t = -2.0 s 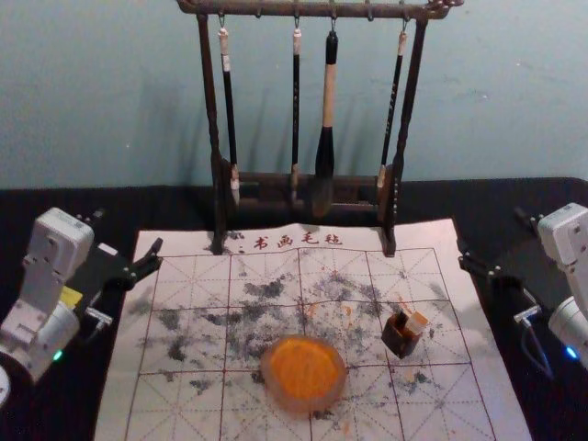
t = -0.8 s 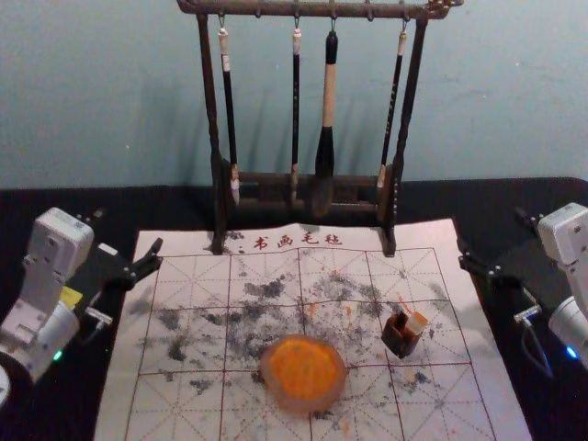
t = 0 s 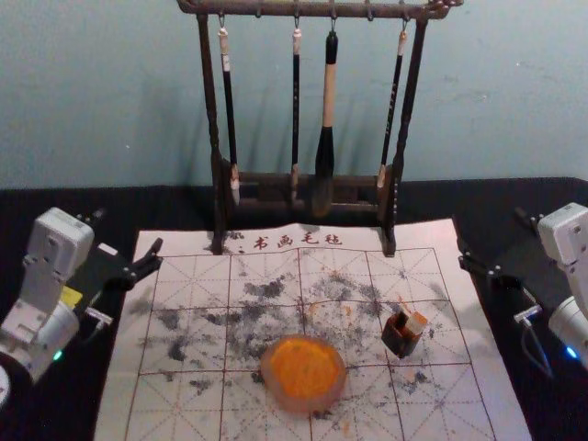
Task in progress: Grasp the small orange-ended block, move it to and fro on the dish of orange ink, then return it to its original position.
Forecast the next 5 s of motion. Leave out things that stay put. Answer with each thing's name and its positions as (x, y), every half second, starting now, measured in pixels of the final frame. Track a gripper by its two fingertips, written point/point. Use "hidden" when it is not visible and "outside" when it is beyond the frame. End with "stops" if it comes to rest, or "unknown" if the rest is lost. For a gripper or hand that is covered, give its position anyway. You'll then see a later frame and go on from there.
robot's right gripper: (463, 239)/(516, 210) (470, 232)/(525, 204) (464, 243)/(517, 208) (424, 309)/(469, 265) (410, 339)/(450, 298) (406, 342)/(446, 305) (404, 337)/(443, 303) (401, 333)/(439, 299) (400, 331)/(438, 298) (401, 330)/(437, 299) (409, 323)/(429, 305)

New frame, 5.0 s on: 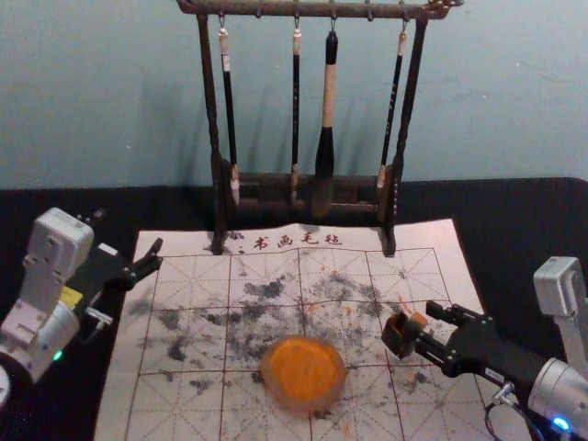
small orange-ended block: (410, 332) (416, 327) (416, 327) (412, 320) (416, 303) (408, 285) (367, 318) (337, 346) (320, 366) (312, 368) (306, 364)
robot's right gripper: (409, 323)/(429, 305) (419, 317)/(424, 313) (419, 317)/(424, 313) (409, 317)/(413, 313) (419, 299)/(424, 294) (413, 276)/(417, 271) (370, 307)/(373, 301) (336, 338)/(338, 331) (317, 362)/(319, 355) (308, 362)/(310, 354) (300, 356)/(302, 349)

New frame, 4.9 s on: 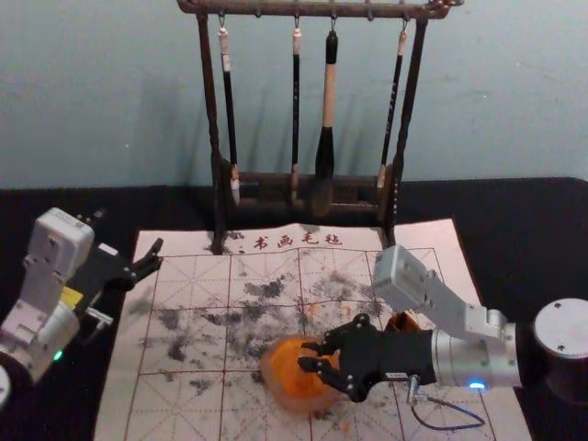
small orange-ended block: (306, 366) (304, 356) (310, 364) (316, 372) (317, 365) (317, 353) (316, 356) (314, 369) (317, 365) (322, 356) (312, 375)
robot's right gripper: (302, 358)/(304, 351) (301, 346)/(303, 339) (317, 339)/(319, 332) (317, 360)/(318, 353) (301, 363)/(303, 356) (305, 339)/(307, 332) (320, 348)/(322, 341) (311, 364)/(312, 356) (309, 344)/(310, 337) (317, 344)/(319, 337) (306, 366)/(307, 359)

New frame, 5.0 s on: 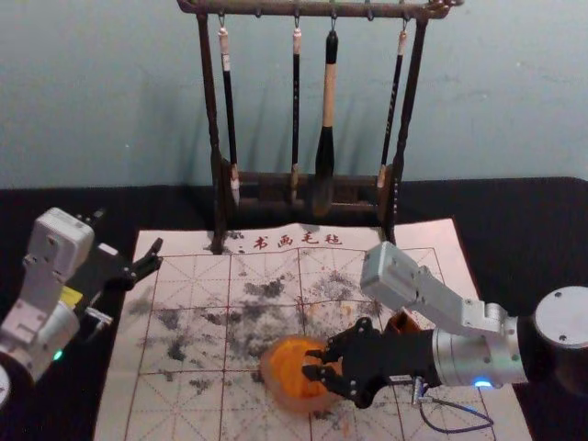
small orange-ended block: (312, 375) (318, 365) (324, 356) (334, 346) (365, 333) (396, 320) (419, 311) (413, 317) (407, 323) (404, 327) (404, 329)
robot's right gripper: (306, 366)/(307, 359) (301, 353)/(302, 346) (311, 341)/(313, 334) (329, 326)/(331, 320) (385, 287)/(388, 281) (416, 292)/(420, 286) (419, 298)/(423, 292) (410, 305)/(414, 299) (404, 314)/(407, 308) (401, 318)/(404, 313) (401, 318)/(404, 313)

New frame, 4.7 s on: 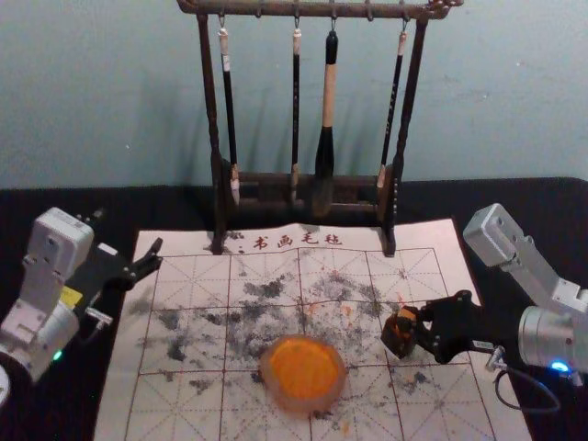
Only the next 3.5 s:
robot's right gripper: (401, 318)/(404, 313) (401, 318)/(404, 313) (393, 325)/(406, 305) (387, 336)/(413, 295) (383, 319)/(413, 276) (437, 239)/(488, 212) (465, 278)/(519, 262) (464, 277)/(518, 260)

